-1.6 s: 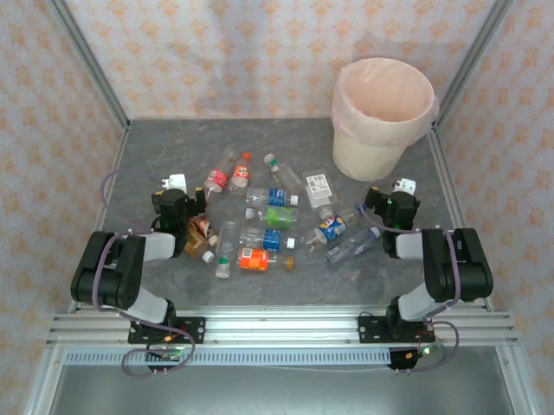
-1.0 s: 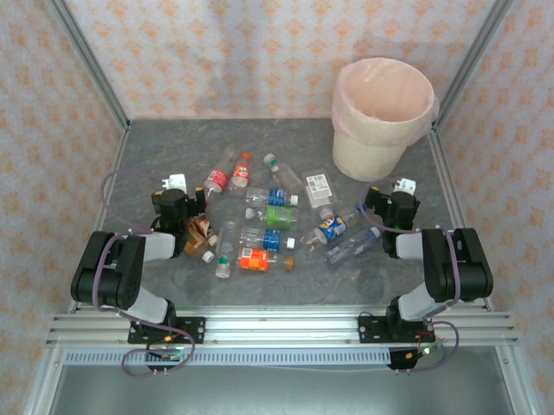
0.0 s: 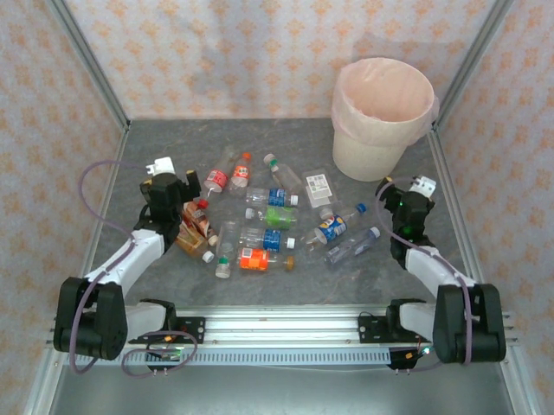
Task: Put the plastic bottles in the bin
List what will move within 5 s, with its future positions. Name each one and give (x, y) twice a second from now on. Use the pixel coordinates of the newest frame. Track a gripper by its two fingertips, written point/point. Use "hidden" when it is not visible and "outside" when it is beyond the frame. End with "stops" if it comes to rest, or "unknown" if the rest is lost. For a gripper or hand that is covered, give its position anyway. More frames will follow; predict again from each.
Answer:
clear bluish bottle: (352, 246) (352, 246) (356, 223) (366, 163) (375, 103) (378, 78) (376, 76) hidden hidden hidden hidden
robot's left gripper: (155, 181)/(187, 174) (159, 188)/(188, 174) (160, 194)/(189, 178) (160, 194)/(188, 179) (160, 193)/(187, 177) (152, 197)/(180, 179) (146, 211)/(173, 190) (146, 217)/(172, 196) (148, 227)/(174, 204) (152, 233)/(176, 211) (160, 235)/(181, 213)
robot's right gripper: (391, 180)/(419, 194) (375, 206)/(394, 230) (353, 234)/(370, 256) (361, 241)/(372, 253) (371, 109)/(388, 116) (392, 34)/(411, 41) (367, 63)/(385, 68) (357, 66)/(377, 73) (366, 50)/(396, 58) (343, 88)/(376, 91) (351, 133)/(383, 128)

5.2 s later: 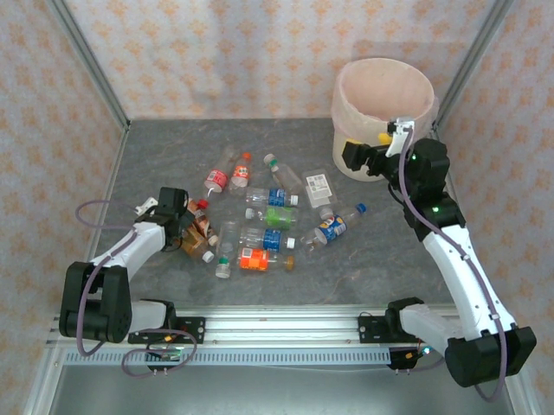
red and gold label bottle: (188, 237) (188, 237) (178, 224) (219, 191) (250, 166) (268, 157) (271, 159) (281, 162) (323, 123) (365, 84) (396, 58)
robot's left gripper: (163, 237)/(181, 217) (167, 234)/(180, 219) (153, 219)/(167, 204) (204, 173)/(220, 166) (241, 145)/(257, 141) (259, 138)/(273, 135) (263, 142)/(277, 139) (248, 160)/(271, 162) (199, 174)/(229, 166) (188, 189)/(218, 176) (177, 198)/(206, 180)
robot's right gripper: (348, 141)/(378, 136) (345, 143)/(375, 139) (335, 151)/(363, 148) (299, 167)/(323, 164) (277, 171)/(293, 166) (259, 178)/(276, 173) (260, 174)/(271, 170) (270, 175)/(284, 170) (288, 138)/(307, 133) (349, 56)/(371, 59) (379, 71)/(399, 75)

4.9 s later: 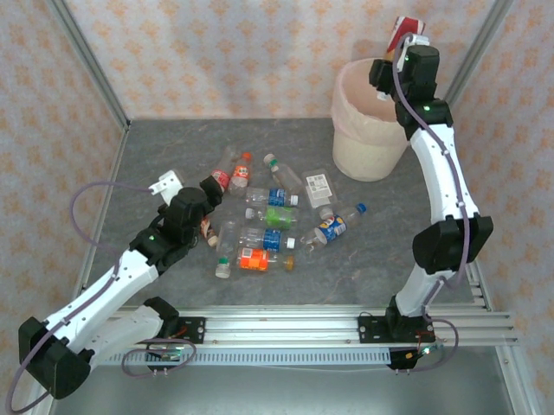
red and gold label bottle: (398, 54) (389, 75) (380, 97) (372, 114) hidden hidden hidden hidden hidden hidden hidden
Pepsi bottle with blue cap: (332, 228) (332, 228) (332, 228) (332, 228) (332, 228) (332, 228) (332, 228) (334, 224) (339, 216) (344, 208) (346, 160)
robot's left gripper: (179, 197)/(207, 180) (172, 203)/(201, 184) (168, 209)/(197, 190) (170, 212)/(198, 193) (173, 212)/(201, 193) (179, 211)/(206, 192) (180, 210)/(207, 191) (178, 210)/(205, 191) (178, 212)/(205, 193) (178, 209)/(205, 191) (187, 206)/(215, 191)
robot's right gripper: (379, 65)/(400, 69) (370, 83)/(389, 86) (361, 89)/(387, 95) (369, 96)/(399, 103) (383, 123)/(413, 136) (367, 180)/(384, 203) (352, 198)/(364, 224) (346, 209)/(357, 232) (348, 216)/(357, 231) (358, 186)/(368, 197) (354, 128)/(366, 134)

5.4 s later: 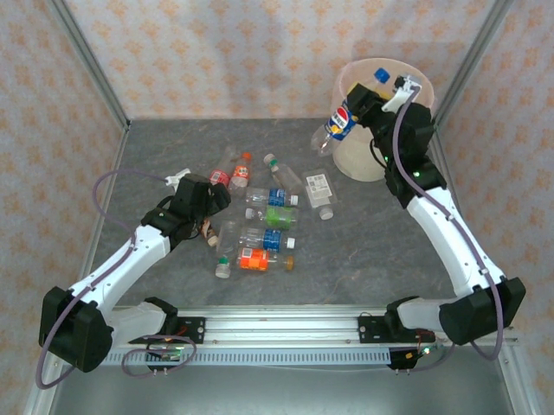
Pepsi bottle with blue cap: (348, 114) hidden hidden hidden hidden (399, 123) stops
robot's left gripper: (192, 206)/(220, 192) (190, 205)/(218, 191) (186, 205)/(215, 190) (182, 207)/(210, 192) (179, 214)/(207, 198) (181, 215)/(210, 200) (180, 216)/(208, 200) (165, 218)/(190, 198) (170, 213)/(193, 194) (181, 214)/(198, 200) (178, 208)/(192, 196)
robot's right gripper: (357, 84)/(373, 90) (390, 30)/(411, 37) (420, 28)/(443, 33) (421, 52)/(444, 55) (415, 70)/(442, 73) (417, 68)/(453, 76) (412, 91)/(446, 107) (369, 132)/(395, 139) (357, 144)/(382, 146) (355, 150)/(382, 150) (353, 156)/(379, 157)

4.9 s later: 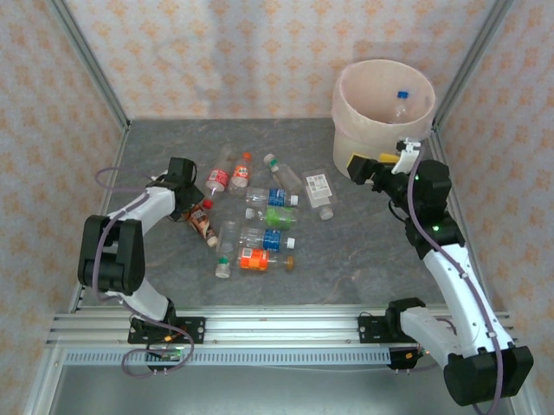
brown coffee bottle: (201, 222) (207, 206) (235, 188) (266, 183) (279, 182) (292, 181) (324, 160) (363, 113) (381, 62) (387, 43) hidden
robot's left gripper: (179, 209)/(193, 197) (177, 193)/(189, 182) (209, 169)/(222, 160) (252, 164)/(263, 156) (262, 162)/(272, 155) (255, 159)/(276, 146) (215, 165)/(243, 152) (200, 176)/(230, 165) (192, 184)/(224, 175) (186, 187)/(219, 179) (186, 191)/(219, 183)
robot's right gripper: (353, 155)/(380, 156) (330, 168)/(355, 171) (288, 187)/(307, 187) (261, 187)/(276, 186) (264, 186)/(276, 186) (271, 187)/(282, 186) (314, 170)/(327, 171) (349, 113)/(365, 114) (369, 59)/(386, 61) (377, 53)/(394, 54) (386, 71)/(411, 73)

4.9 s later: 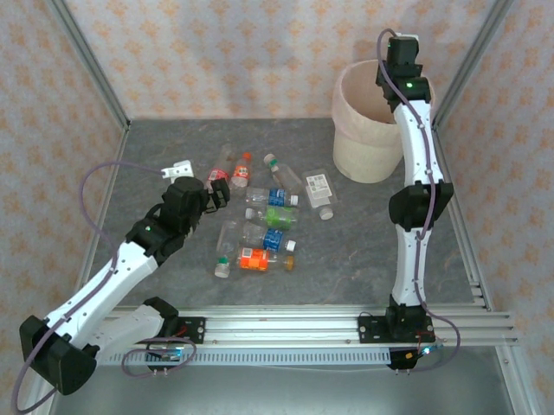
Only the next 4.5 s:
square clear bottle with white label: (320, 192) (320, 192) (320, 192) (320, 192) (320, 192) (320, 192) (320, 192) (322, 191) (325, 178) (328, 167)
robot's left gripper: (186, 190)/(219, 182) (187, 195)/(220, 187) (189, 197)/(222, 189) (190, 199)/(223, 192) (186, 201)/(217, 189) (184, 202)/(214, 189) (182, 202)/(213, 189) (182, 202)/(213, 189) (185, 202)/(215, 189) (187, 201)/(217, 188)
robot's right gripper: (388, 69)/(409, 71) (383, 73)/(413, 76) (384, 77)/(420, 82) (355, 115)/(389, 119) (312, 181)/(340, 178) (308, 188)/(336, 186) (306, 193)/(333, 188) (311, 195)/(333, 191) (320, 191)/(342, 186) (318, 167)/(340, 160)

